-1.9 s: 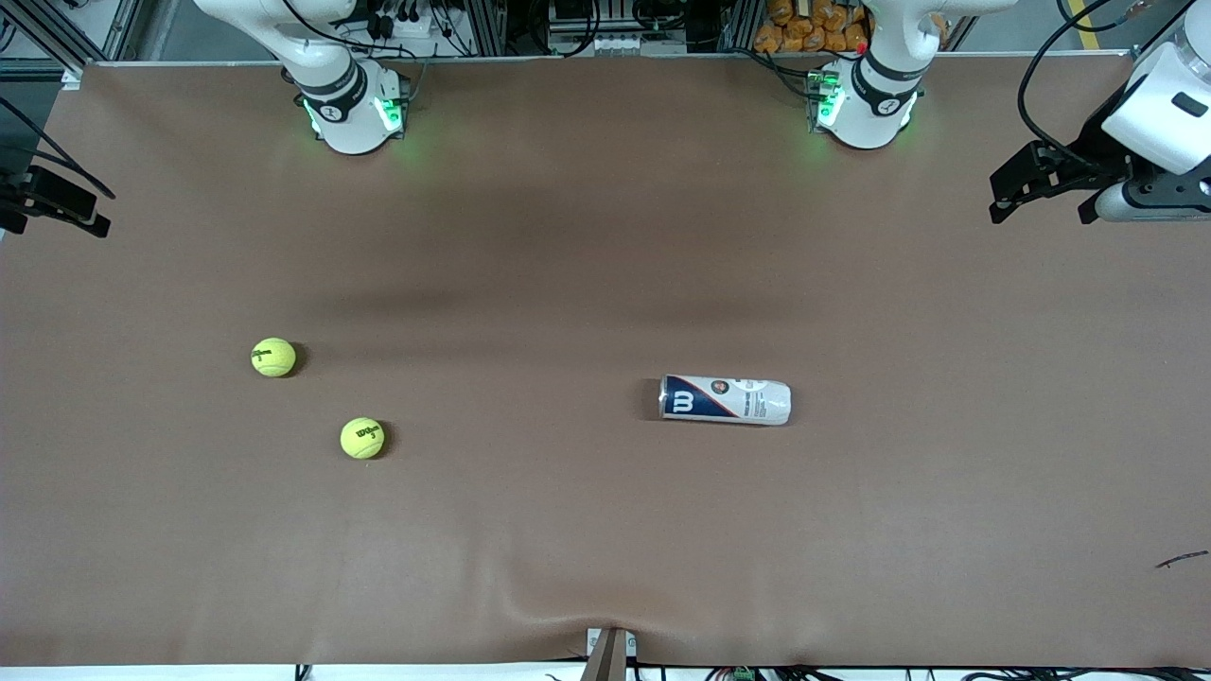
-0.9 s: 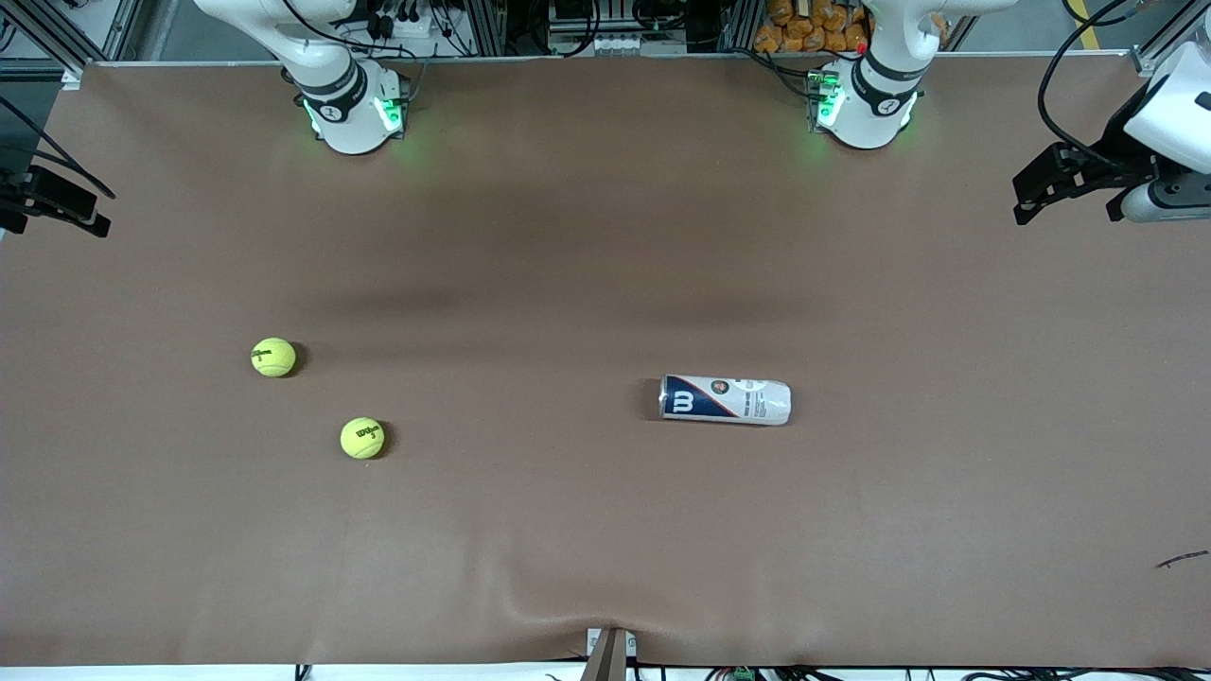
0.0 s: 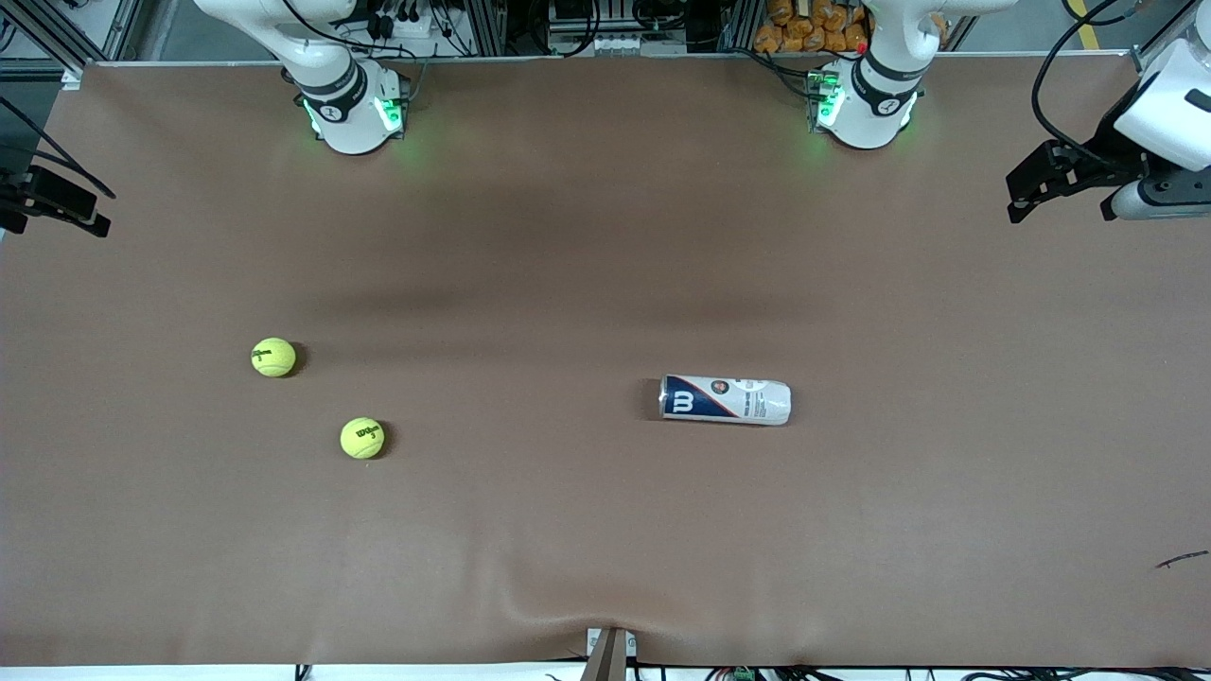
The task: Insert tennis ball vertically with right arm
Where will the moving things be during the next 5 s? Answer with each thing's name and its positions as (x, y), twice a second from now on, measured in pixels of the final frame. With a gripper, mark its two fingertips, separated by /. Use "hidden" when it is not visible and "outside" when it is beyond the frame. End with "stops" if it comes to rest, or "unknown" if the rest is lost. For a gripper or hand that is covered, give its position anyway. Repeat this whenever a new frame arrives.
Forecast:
robot's left gripper: (1015, 217)/(1100, 213) (997, 219)/(1083, 216) (964, 235)/(1046, 235) (908, 252)/(987, 258) (818, 279)/(884, 298) (732, 293)/(775, 323) (733, 324)/(756, 367) (727, 351)/(738, 399) (729, 359)/(735, 407) (736, 372)/(738, 420) (734, 375)/(735, 422)
robot's right gripper: (28, 227)/(105, 230) (28, 227)/(105, 230) (28, 227)/(105, 230) (28, 227)/(105, 230) (29, 228)/(106, 231) (63, 270)/(137, 271) (118, 317)/(189, 315) (126, 329)/(196, 327) (130, 332)/(200, 329) (171, 357)/(238, 352) (224, 425)/(287, 418)

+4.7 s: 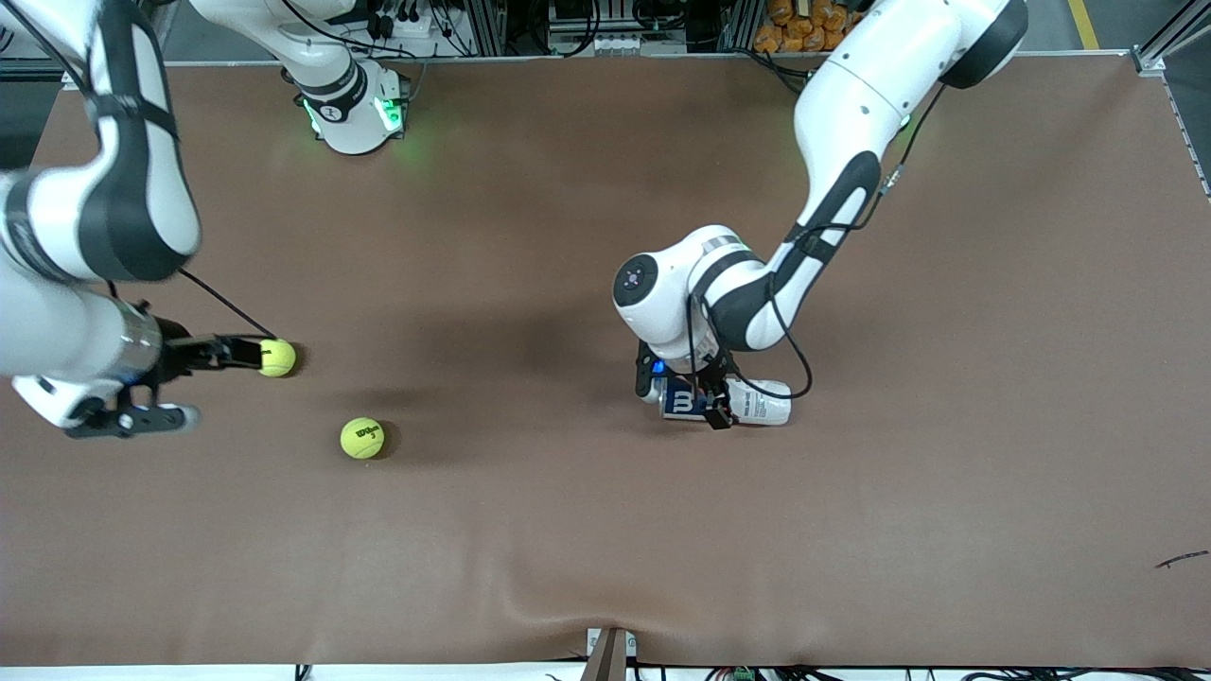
yellow tennis ball: (361, 439) (361, 439) (361, 439) (363, 439) (364, 440) (361, 444) (351, 452) (349, 440) (349, 422) (361, 398) (418, 358)
white and blue tennis ball can: (725, 399) (725, 399) (725, 399) (725, 399) (725, 399) (714, 399) (691, 399) (628, 386) (553, 369) (495, 357) (507, 361)
robot's left gripper: (733, 373)/(733, 421) (742, 376)/(744, 423) (747, 373)/(751, 419) (750, 373)/(754, 419) (752, 376)/(756, 422) (752, 382)/(755, 420) (731, 387)/(735, 424) (617, 384)/(625, 419) (521, 364)/(538, 401) (498, 359)/(516, 393) (501, 362)/(520, 396)
robot's right gripper: (193, 370)/(258, 364) (254, 434)/(315, 426) (307, 468)/(359, 446) (332, 453)/(379, 427) (341, 453)/(385, 424) (347, 453)/(378, 433) (339, 463)/(372, 446) (338, 470)/(370, 458) (353, 450)/(386, 443) (343, 403)/(377, 407) (405, 356)/(439, 372)

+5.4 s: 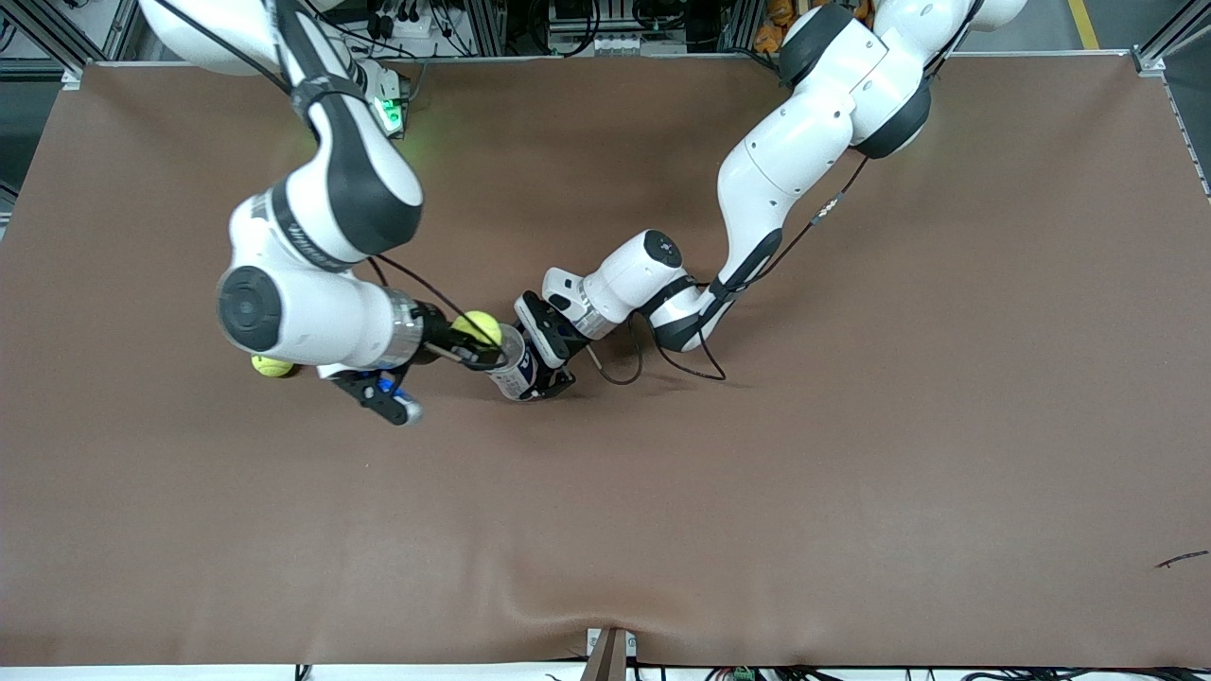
yellow tennis ball: (477, 337) (496, 341) (507, 365) (511, 375) (511, 375) (511, 375) (511, 375) (511, 375) (512, 375) (513, 376) hidden
yellow tennis ball: (272, 358) (272, 358) hidden (272, 358) (272, 358) (273, 354) (274, 348) (270, 351) (289, 363) (326, 379) (449, 352)
robot's right gripper: (464, 331)/(498, 350) (476, 327)/(514, 348) (437, 343)/(485, 370) (299, 369)/(353, 380) (252, 361)/(300, 364) (256, 343)/(302, 345) (251, 339)/(296, 340) (263, 340)/(295, 341) (223, 368)/(259, 367) (321, 373)/(357, 375) (454, 338)/(489, 351)

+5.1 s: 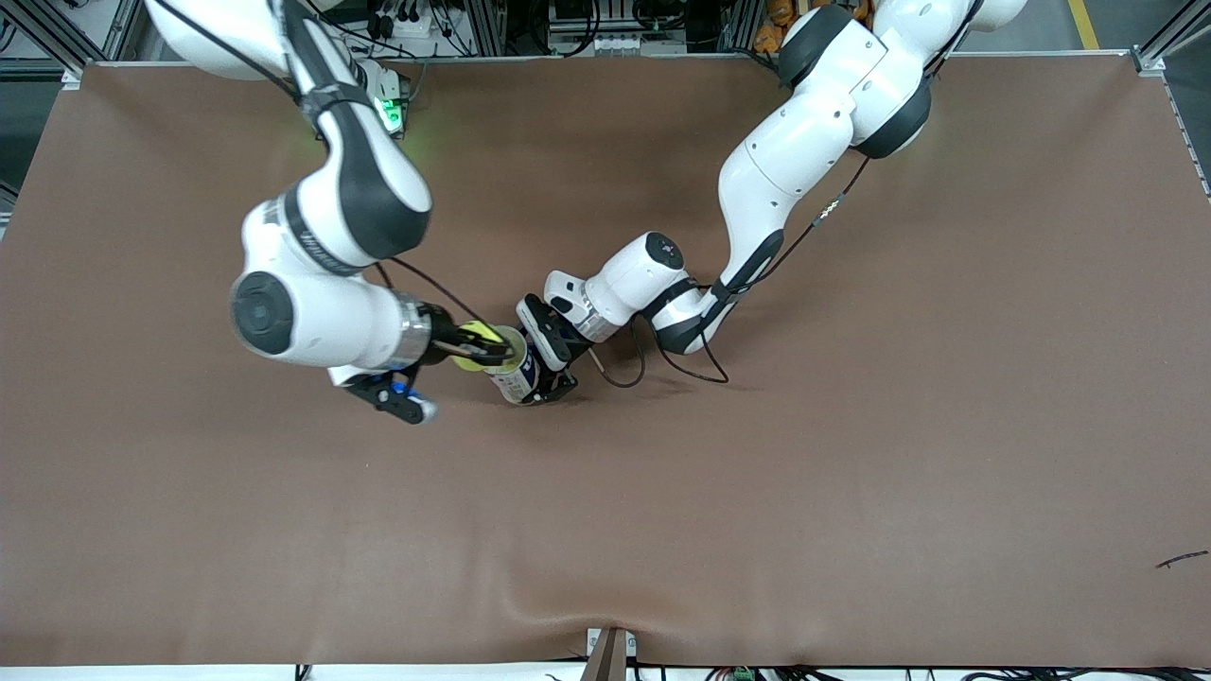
yellow tennis ball: (477, 346) (499, 351) (508, 362) stops
robot's left gripper: (503, 366)/(523, 400) (504, 366)/(523, 401) (504, 367)/(523, 401) (505, 363)/(528, 404) (519, 366)/(543, 407) (543, 362)/(568, 402) (598, 385)/(631, 424) (663, 380)/(710, 411) (743, 356)/(805, 381) (832, 293)/(906, 310) (890, 252)/(972, 263)
robot's right gripper: (471, 334)/(506, 349) (492, 335)/(531, 353) (472, 342)/(520, 365) (350, 386)/(402, 397) (216, 340)/(276, 347) (87, 260)/(151, 266) (74, 240)/(143, 246) (65, 232)/(137, 232) (54, 231)/(128, 232) (45, 230)/(121, 233) (45, 227)/(121, 234)

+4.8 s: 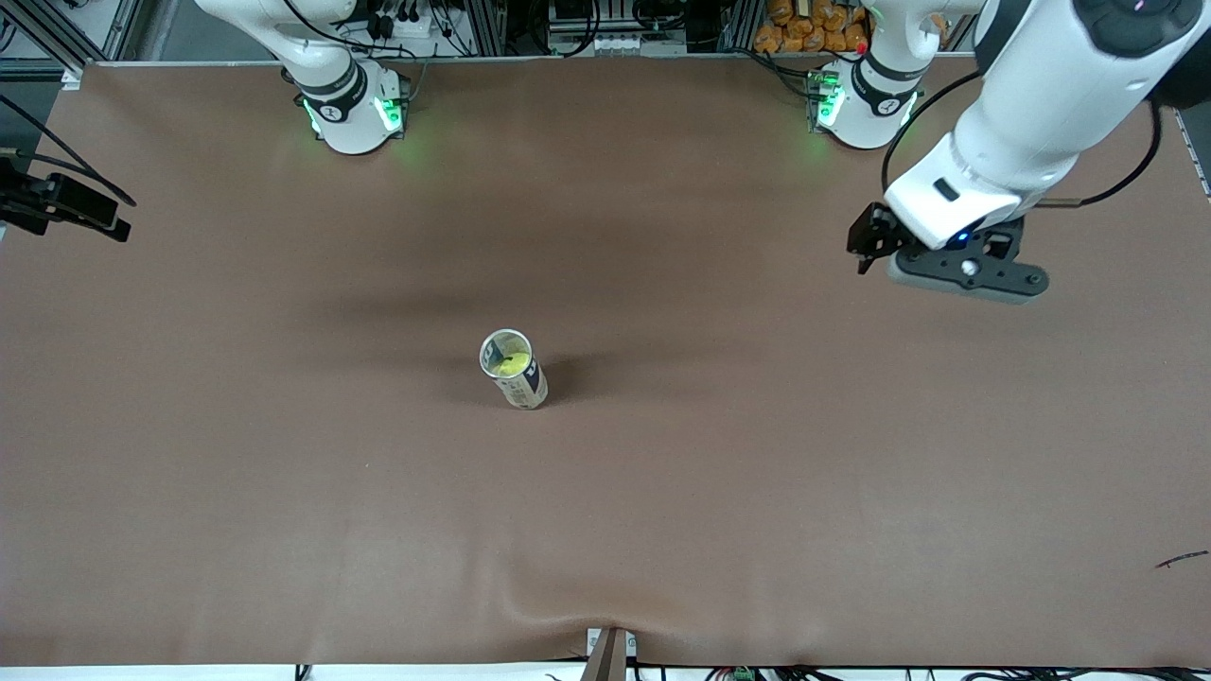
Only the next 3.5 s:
robot's left gripper: (863, 269)/(942, 283) (944, 237)/(1030, 243) (994, 203)/(1085, 202) (1051, 206)/(1138, 200) (1048, 192)/(1132, 187) (1032, 186)/(1117, 182) (1039, 183)/(1123, 180) (1042, 182)/(1127, 179)

